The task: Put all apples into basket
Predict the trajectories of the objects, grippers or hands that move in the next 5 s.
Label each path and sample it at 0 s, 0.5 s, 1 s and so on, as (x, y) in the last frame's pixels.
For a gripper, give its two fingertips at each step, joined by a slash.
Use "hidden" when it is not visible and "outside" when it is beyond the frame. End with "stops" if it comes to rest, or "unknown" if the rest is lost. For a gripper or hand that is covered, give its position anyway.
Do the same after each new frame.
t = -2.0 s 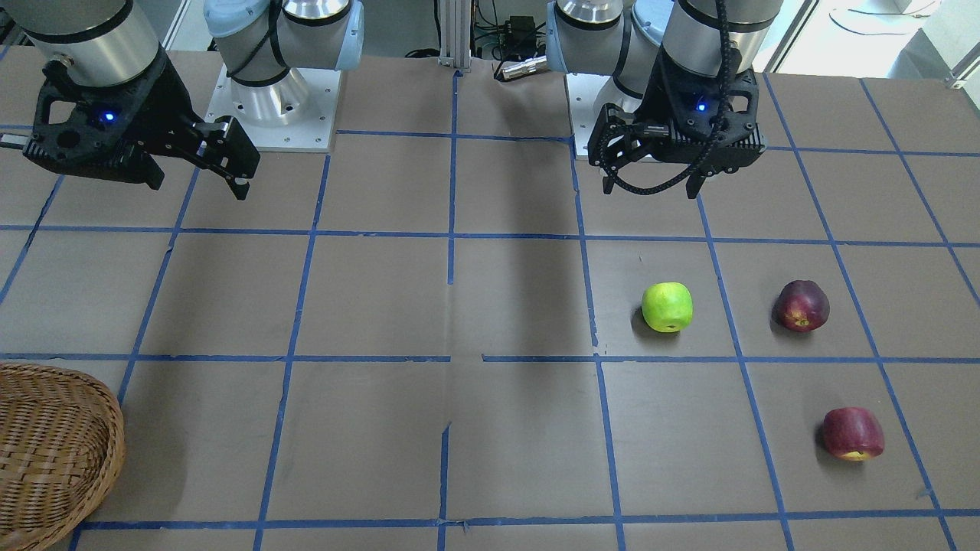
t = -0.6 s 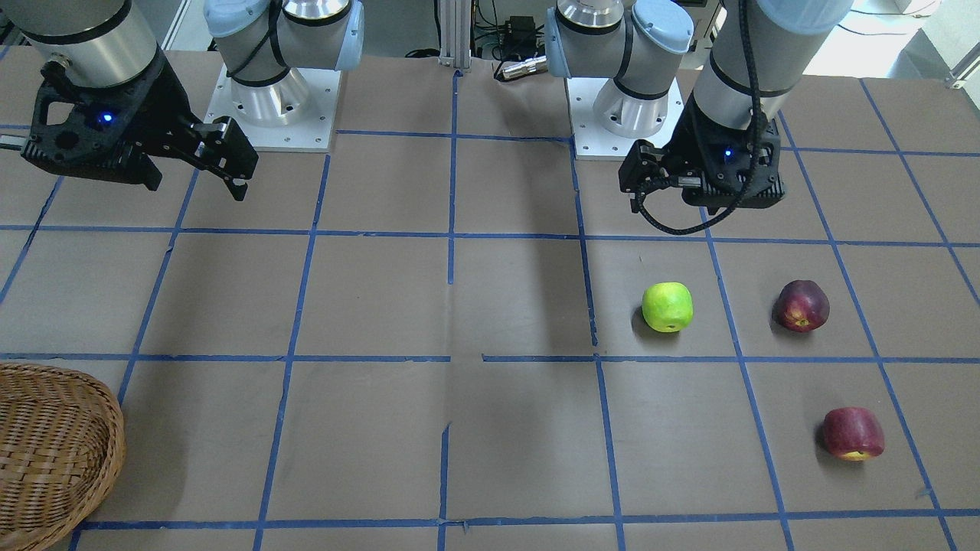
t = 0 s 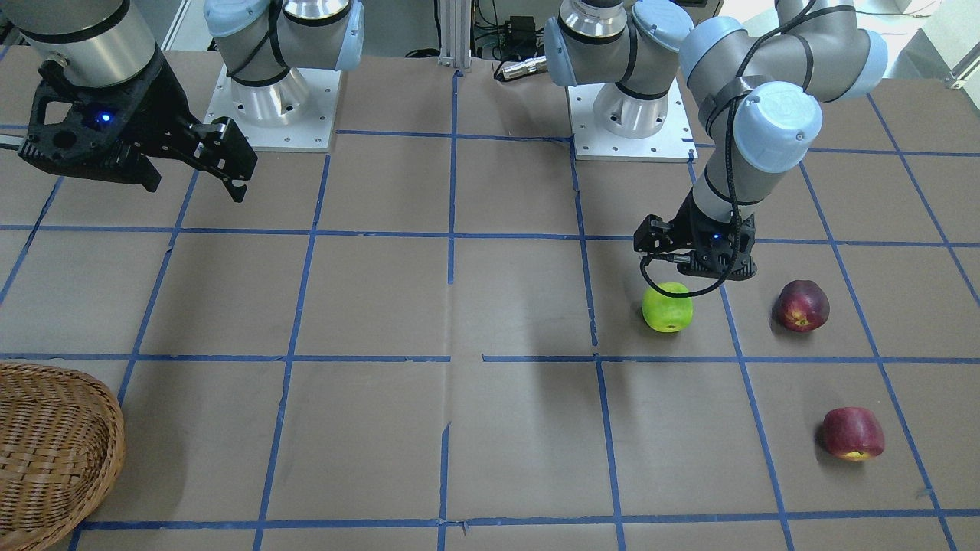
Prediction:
green apple: (666, 306) (665, 307) (656, 312) (647, 317) (623, 324) (554, 334) (484, 344) (439, 350) stops
robot's left gripper: (703, 266)/(646, 261) (692, 290)/(639, 285) (692, 305)/(640, 300) (691, 311)/(646, 308) (635, 314)/(590, 322) (503, 323)/(461, 343) (464, 335)/(423, 356) (494, 325)/(442, 346) (635, 301)/(576, 313) (780, 288)/(717, 280) (841, 301)/(784, 283)
robot's right gripper: (240, 197)/(162, 188) (241, 199)/(163, 190) (245, 203)/(167, 194) (246, 211)/(169, 203) (245, 210)/(169, 201) (229, 221)/(154, 210) (206, 256)/(135, 241) (210, 281)/(142, 263) (303, 309)/(251, 278) (405, 342)/(362, 307) (439, 365)/(402, 327)

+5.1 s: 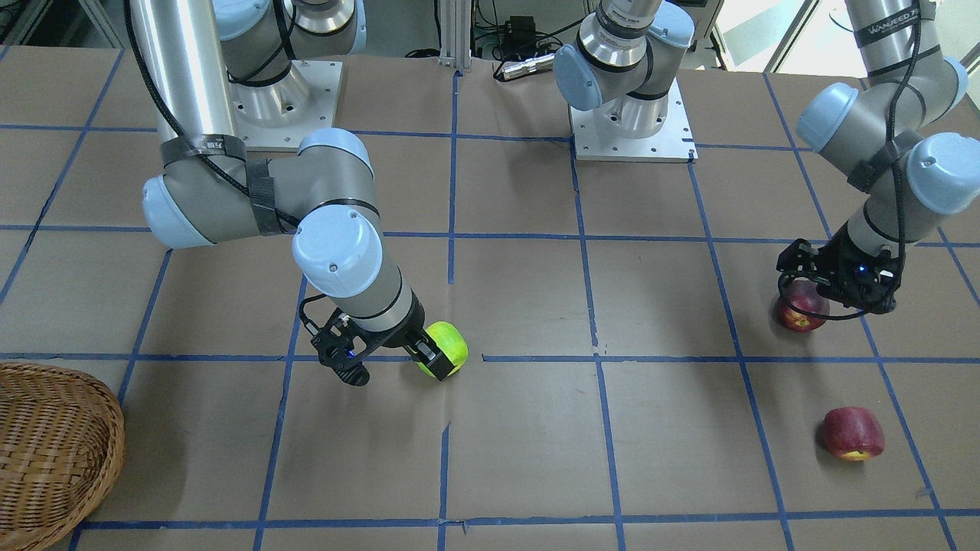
green apple: (439, 350) (416, 355) (392, 359) (371, 363) hidden hidden hidden hidden hidden hidden hidden
dark purple-red apple: (801, 306) (793, 307) (785, 307) (765, 309) (654, 324) (543, 338) (455, 350) (450, 352) stops
robot's left gripper: (841, 303)/(785, 285) (827, 314)/(775, 294) (819, 318)/(775, 303) (783, 313)/(739, 307) (658, 320)/(614, 319) (522, 329)/(480, 339) (472, 347)/(431, 360) (489, 339)/(436, 354) (613, 345)/(554, 351) (806, 374)/(740, 363) (902, 425)/(834, 405)
robot's right gripper: (440, 366)/(403, 328) (456, 367)/(420, 330) (455, 366)/(427, 339) (375, 383)/(344, 354) (161, 403)/(120, 380) (15, 414)/outside outside outside outside (213, 395)/(145, 382) (404, 372)/(341, 366)

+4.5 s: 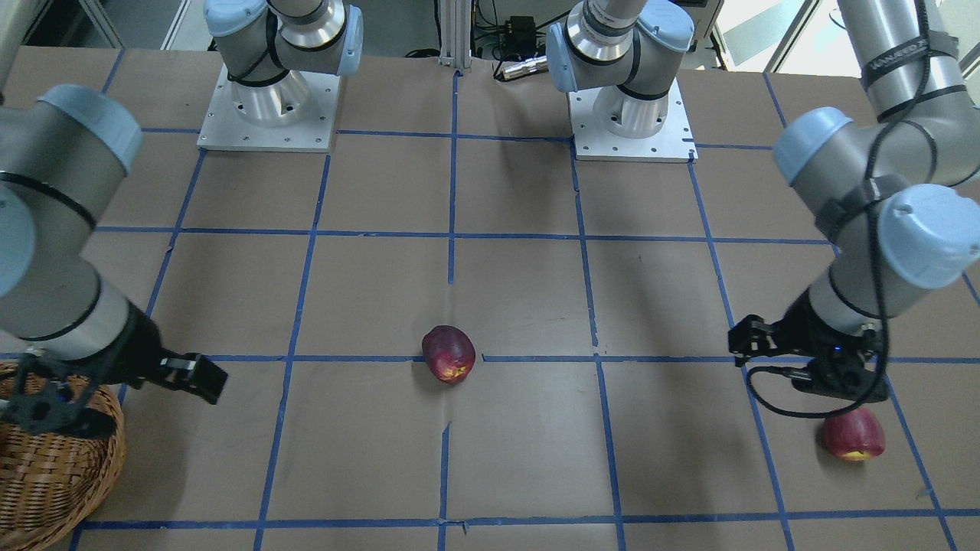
dark purple-red apple: (447, 354) (447, 354) (447, 354) (447, 353) (445, 352) (435, 352) (333, 368) (239, 383) hidden hidden hidden
red apple with yellow patch: (851, 433) (851, 433) (851, 433) (840, 425) (811, 403) (774, 382) (662, 360) (554, 340) (503, 338) (452, 336) (439, 335)
robot's left gripper: (798, 372)/(732, 362) (900, 423)/(832, 403) (904, 441)/(840, 421) (888, 443)/(828, 423) (871, 434)/(824, 419) (792, 384)/(749, 376) (678, 345)/(634, 346) (564, 328)/(521, 339) (472, 315)/(432, 331) (463, 326)/(415, 344) (488, 306)/(431, 320)
robot's right gripper: (201, 396)/(132, 382) (398, 372)/(335, 366) (469, 360)/(409, 368) (468, 356)/(412, 366) (476, 347)/(421, 358) (474, 340)/(421, 351) (438, 360)/(393, 367) (266, 381)/(210, 378) (51, 381)/outside (14, 405)/outside (16, 432)/outside

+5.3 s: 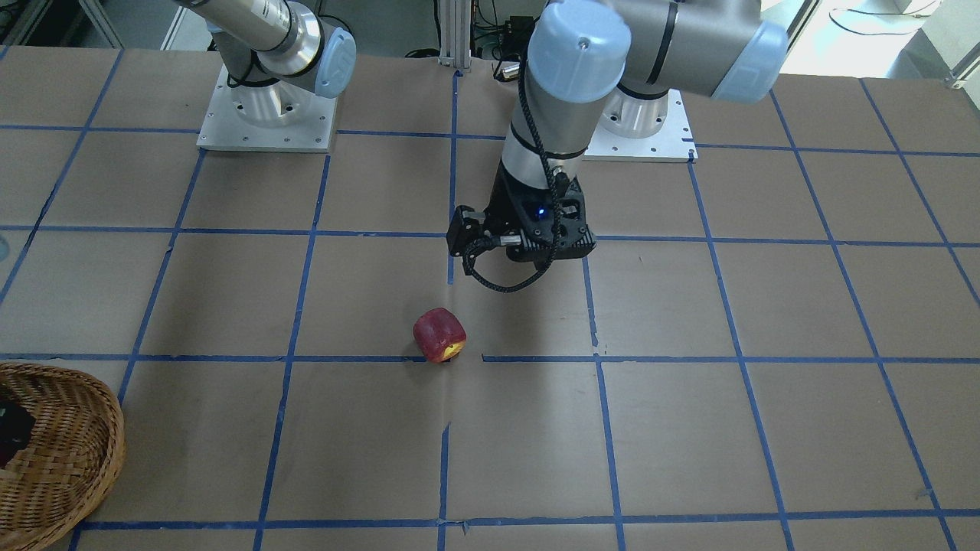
red apple with yellow patch: (439, 335) (439, 335) (439, 335) (439, 335) (439, 335) (439, 334) (439, 333) (436, 334) (391, 356) (346, 379) (249, 400)
robot's left gripper: (537, 265)/(472, 270) (649, 195)/(577, 189) (694, 187)/(620, 181) (710, 194)/(635, 187) stops
robot's right gripper: (21, 442)/outside (19, 441)/outside (146, 397)/(68, 402) (356, 354)/(288, 365) (431, 339)/(372, 354) (459, 316)/(405, 334) (462, 309)/(410, 327) (467, 316)/(416, 334) (463, 337)/(415, 354) (403, 372)/(354, 382) (154, 434)/(96, 425)

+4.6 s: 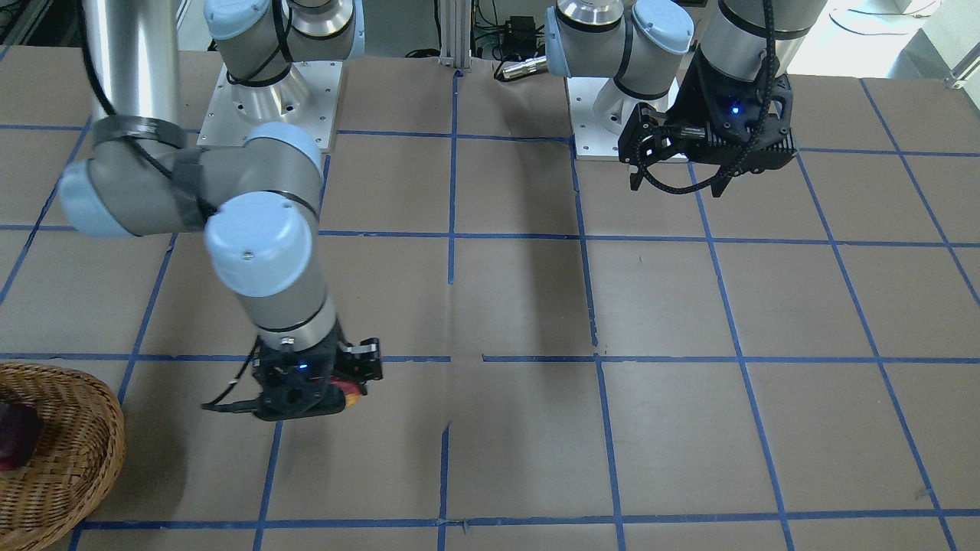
red apple with yellow patch: (335, 384) (222, 405) (108, 427) (33, 463) (24, 492) (23, 495) stops
robot's right gripper: (359, 388)/(306, 395) (103, 440)/(47, 428) (53, 459)/(0, 444) (62, 462)/(9, 447) (61, 442)/outside (127, 304)/(51, 288) (240, 239)/(167, 227) (255, 207)/(179, 197) (242, 187)/(164, 175) (241, 176)/(163, 165) (245, 169)/(166, 159)

